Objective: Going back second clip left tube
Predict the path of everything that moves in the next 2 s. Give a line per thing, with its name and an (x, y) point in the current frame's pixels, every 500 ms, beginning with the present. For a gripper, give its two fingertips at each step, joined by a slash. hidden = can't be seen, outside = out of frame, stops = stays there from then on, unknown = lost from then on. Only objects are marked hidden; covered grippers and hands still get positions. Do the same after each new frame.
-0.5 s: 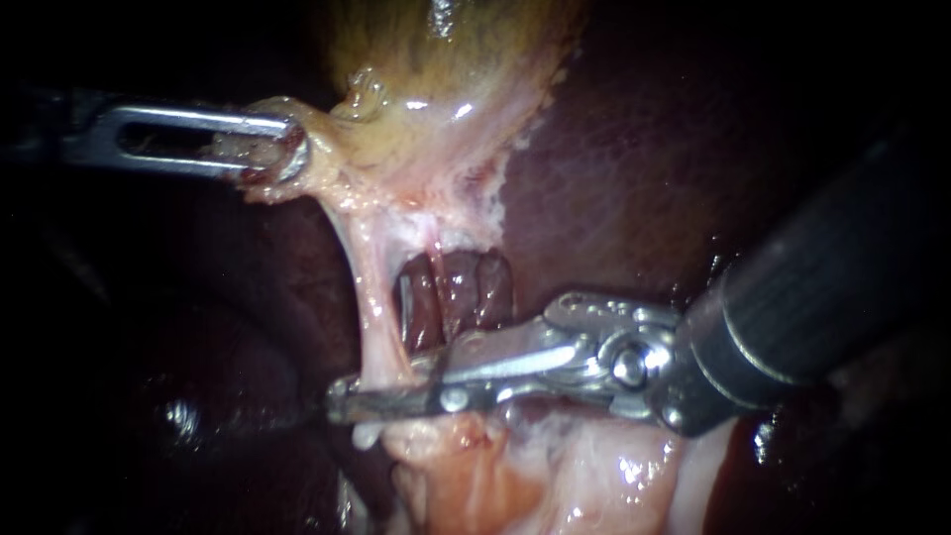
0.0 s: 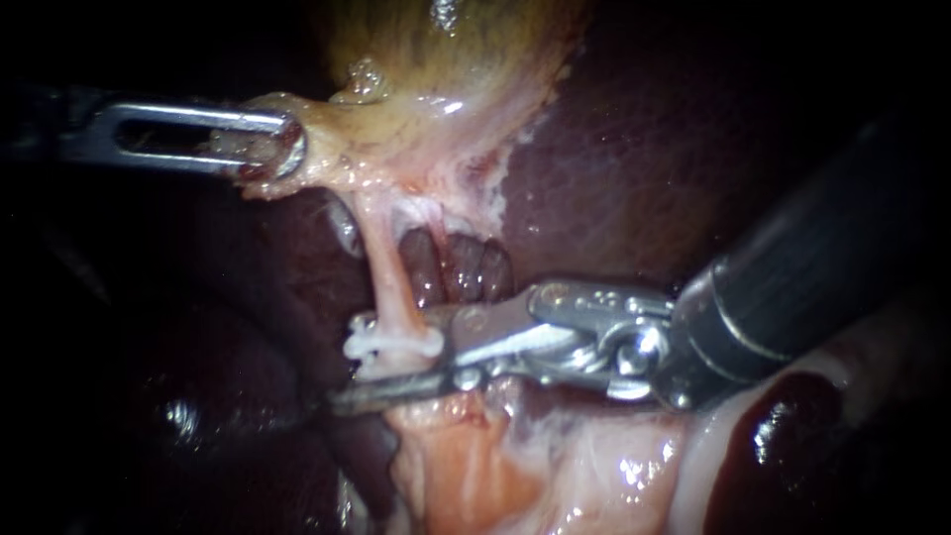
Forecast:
white surgical clip: (392, 343) (389, 337) (388, 337) (395, 337) (411, 347)
left gripper: (302, 138)/(299, 152) (294, 140)/(293, 153) (291, 141)/(290, 155) (309, 138)/(308, 152) (367, 153)/(365, 166)
right gripper: (358, 321)/(327, 403) (406, 273)/(380, 363) (535, 262)/(533, 363) (563, 254)/(563, 357) (564, 253)/(566, 355)

